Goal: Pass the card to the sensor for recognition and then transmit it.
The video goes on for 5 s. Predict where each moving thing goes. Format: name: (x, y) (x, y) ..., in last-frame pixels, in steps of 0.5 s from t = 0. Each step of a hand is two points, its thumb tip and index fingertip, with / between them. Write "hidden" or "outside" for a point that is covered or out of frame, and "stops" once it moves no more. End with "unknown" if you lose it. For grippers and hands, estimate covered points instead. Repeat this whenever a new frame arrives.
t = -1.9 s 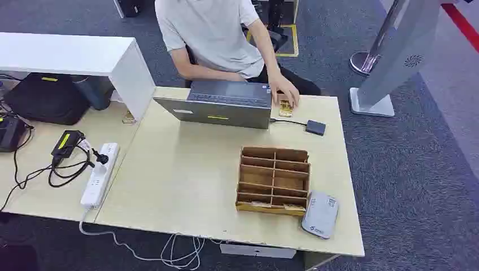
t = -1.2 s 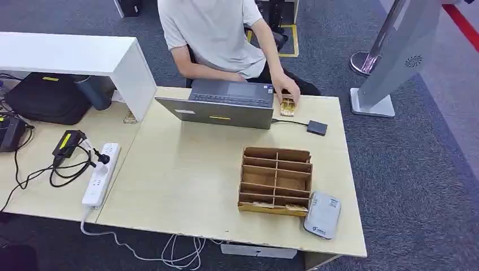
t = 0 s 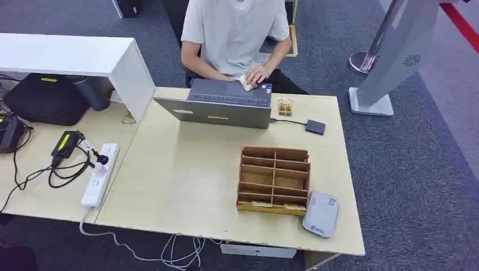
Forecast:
yellow patterned card: (248, 82) (289, 83) (314, 95) (313, 113) (312, 112) (314, 113) (321, 116) (327, 137) (332, 162) (337, 187) (334, 192)
robot hand: outside outside (325, 106)/(324, 68) (310, 113)/(306, 82) (309, 112)/(306, 96) (311, 113)/(309, 105) (319, 116)/(318, 106) (324, 137)/(324, 127) (329, 163)/(329, 152) (334, 188)/(334, 178) (331, 193)/(331, 183)
human hand on the right: (246, 76)/(248, 83) (279, 77)/(293, 84) (305, 90)/(315, 99) (312, 110)/(306, 119) (306, 110)/(302, 118) (280, 83)/(276, 89) (222, 17)/(220, 21) (226, 14)/(229, 18) (247, 28)/(253, 31) (267, 41)/(278, 44) (271, 43)/(283, 48)
human hand on the left: (231, 77)/(237, 81) (236, 78)/(243, 82) (239, 79)/(247, 82) (240, 79)/(247, 82) (241, 79)/(249, 82) (242, 79)/(250, 82) (243, 79)/(251, 82) (245, 79)/(253, 82) stops

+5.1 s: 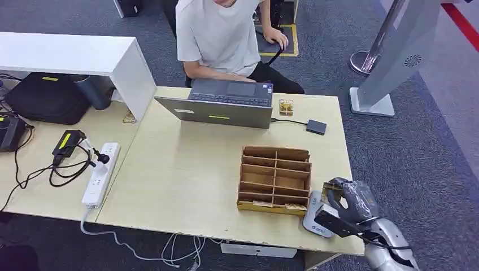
yellow patterned card: (333, 192) (346, 102) (317, 67) (303, 83) (289, 99) (286, 105) stops
robot hand: (329, 192)/(329, 183) (342, 102)/(347, 90) (314, 69)/(320, 53) (311, 93)/(314, 59) (308, 117)/(308, 65) (303, 159)/(317, 107) (295, 204)/(316, 155) (285, 237)/(303, 193) (271, 235)/(284, 193) (281, 219)/(283, 189) (306, 217)/(315, 180)
human hand on the right: (271, 43)/(283, 48) (279, 52)/(285, 54) (307, 64)/(304, 73) (296, 77)/(297, 85) (284, 89)/(290, 97) (279, 101)/(288, 109) (287, 104)/(296, 111) (300, 104)/(307, 109) stops
human hand on the left: (248, 79)/(256, 82) (243, 78)/(250, 82) (237, 77)/(243, 82) (241, 77)/(248, 82) (245, 77)/(253, 82) stops

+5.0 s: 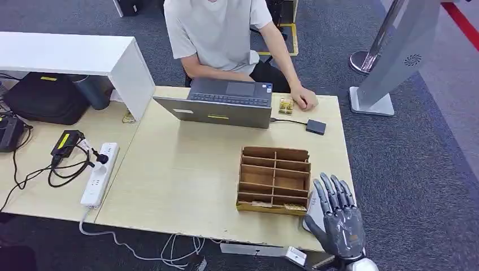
robot hand: (306, 217)/(315, 180) (305, 225)/(315, 189) (302, 237)/(311, 195) (299, 234)/(308, 195) (296, 227)/(306, 189) (295, 223)/(305, 186) (295, 223)/(305, 185) (294, 222)/(305, 183) (289, 224)/(295, 192) (288, 219)/(289, 203) (290, 215)/(288, 209)

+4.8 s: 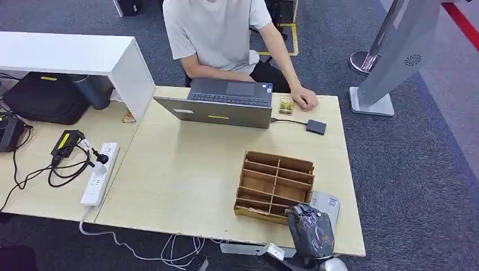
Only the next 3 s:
yellow patterned card: (294, 215) (294, 214) (288, 183) (287, 133) (314, 78) (295, 83) (280, 88)
robot hand: (290, 216)/(288, 210) (290, 215)/(289, 209) (288, 179)/(285, 172) (284, 128)/(284, 119) (313, 77)/(312, 68) (310, 90)/(322, 58) (308, 100)/(329, 49)
human hand on the right: (302, 105)/(308, 109) (302, 105)/(308, 109) (306, 102)/(311, 105) (308, 88)/(308, 104) (309, 69)/(307, 81) (292, 75)/(295, 85) (279, 80)/(285, 88)

